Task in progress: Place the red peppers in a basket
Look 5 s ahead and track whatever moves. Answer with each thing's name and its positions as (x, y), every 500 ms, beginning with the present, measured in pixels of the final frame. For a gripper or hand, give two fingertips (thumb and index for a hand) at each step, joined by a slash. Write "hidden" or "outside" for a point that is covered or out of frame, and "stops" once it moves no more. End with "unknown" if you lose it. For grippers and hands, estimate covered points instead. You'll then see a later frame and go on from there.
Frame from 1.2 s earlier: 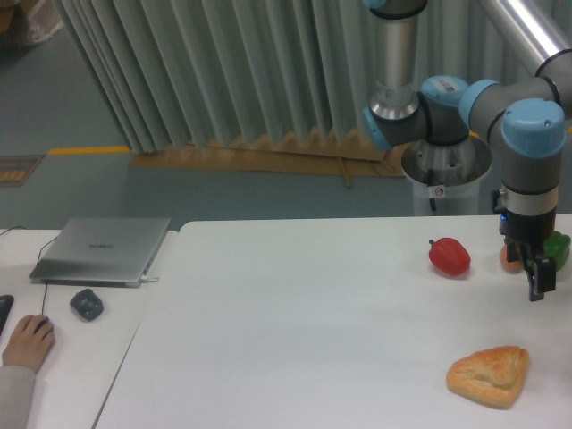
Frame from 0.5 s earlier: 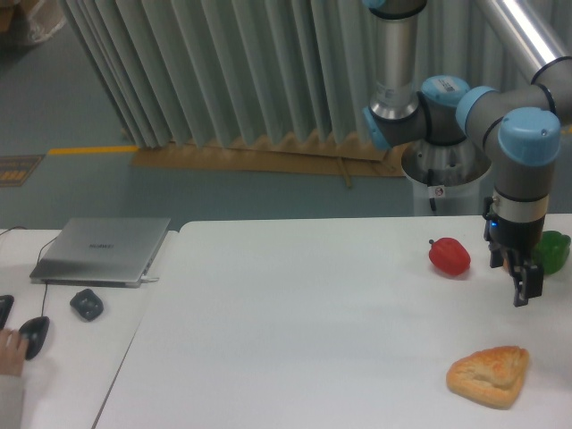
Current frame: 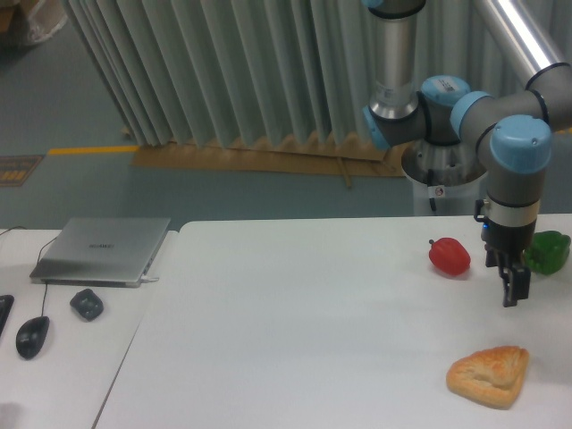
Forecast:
red bell pepper: (450, 256) (450, 256) (450, 256) (450, 256) (450, 256) (450, 256) (449, 257) (447, 258) (449, 258) (456, 255) (471, 252)
gripper: (510, 301)/(493, 265) (461, 298)/(455, 261) (455, 278)/(463, 240) (456, 272)/(468, 234) (450, 273)/(463, 236) (453, 271)/(466, 233) (450, 269)/(456, 239) (447, 272)/(452, 245) (451, 267)/(453, 251) (457, 259)/(457, 243) (483, 261)/(479, 246)

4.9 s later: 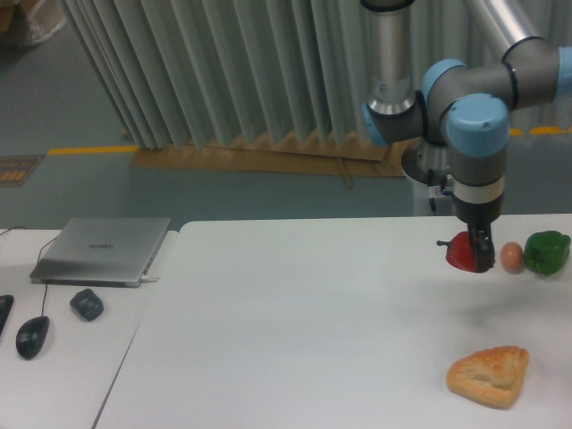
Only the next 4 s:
red bell pepper: (467, 252) (505, 252) hidden hidden hidden hidden hidden hidden hidden
human hand: outside outside outside outside (11, 332)/(30, 315) (10, 332)/(28, 314) (10, 334)/(28, 316) (8, 335)/(23, 317) (5, 335)/(18, 318)
gripper: (480, 261)/(476, 245) (524, 260)/(516, 244) outside/(562, 249) outside outside outside outside outside outside

